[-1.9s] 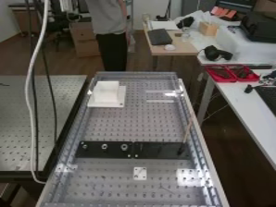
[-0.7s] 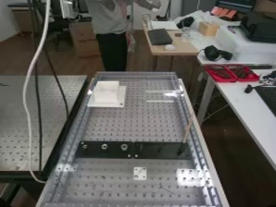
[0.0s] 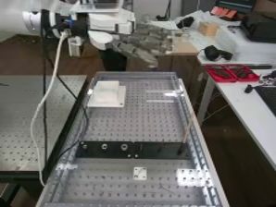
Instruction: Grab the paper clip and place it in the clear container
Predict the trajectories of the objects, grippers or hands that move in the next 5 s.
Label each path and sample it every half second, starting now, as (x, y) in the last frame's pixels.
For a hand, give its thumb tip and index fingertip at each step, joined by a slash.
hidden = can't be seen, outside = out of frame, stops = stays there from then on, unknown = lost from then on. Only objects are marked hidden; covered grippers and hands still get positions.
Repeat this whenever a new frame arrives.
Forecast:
five-fingered robot hand: (146, 45)/(174, 34) (140, 92)/(167, 86) (135, 133)/(162, 143) (139, 152)/(156, 154) (143, 161)/(156, 159) (144, 164)/(156, 162) (143, 167)/(155, 163) (142, 169)/(154, 165) (141, 171)/(151, 168) (140, 172)/(147, 170) (140, 172)/(146, 170)
human hand in black glove on the left: outside (122, 15)/(130, 17) (123, 22)/(129, 25) (126, 29)/(134, 32) (128, 33)/(135, 36) (128, 35)/(135, 38) (128, 36)/(135, 39) (127, 36)/(135, 39) stops

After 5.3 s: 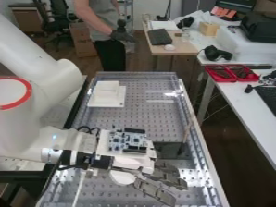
five-fingered robot hand: (140, 172)/(146, 170) (141, 172)/(146, 170) (141, 172)/(146, 170) (141, 172)/(147, 170) (145, 151)/(150, 149) (151, 115)/(157, 112) (157, 79)/(163, 76) (161, 69)/(166, 67) (163, 78)/(167, 76) (164, 87)/(169, 85) (164, 90)/(172, 88)
human hand in black glove on the left: (129, 37)/(136, 41) (129, 38)/(136, 41) (129, 38)/(136, 41) (129, 38)/(137, 41) (130, 31)/(137, 34) (132, 21)/(139, 23) (133, 11)/(140, 12) (135, 10)/(141, 11) (136, 15)/(142, 16) (137, 20)/(143, 21) (137, 21)/(143, 23)

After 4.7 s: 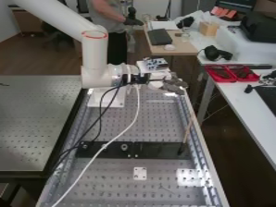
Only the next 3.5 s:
five-fingered robot hand: (165, 90)/(169, 89) (164, 90)/(174, 87) (162, 86)/(177, 82) (157, 64)/(177, 59) (151, 54)/(174, 49) (146, 50)/(169, 47) (142, 49)/(165, 45) (141, 49)/(163, 47)
human hand in black glove on the left: (138, 22)/(144, 24) (136, 20)/(143, 22) (134, 17)/(142, 19) (129, 5)/(137, 6) outside outside outside outside

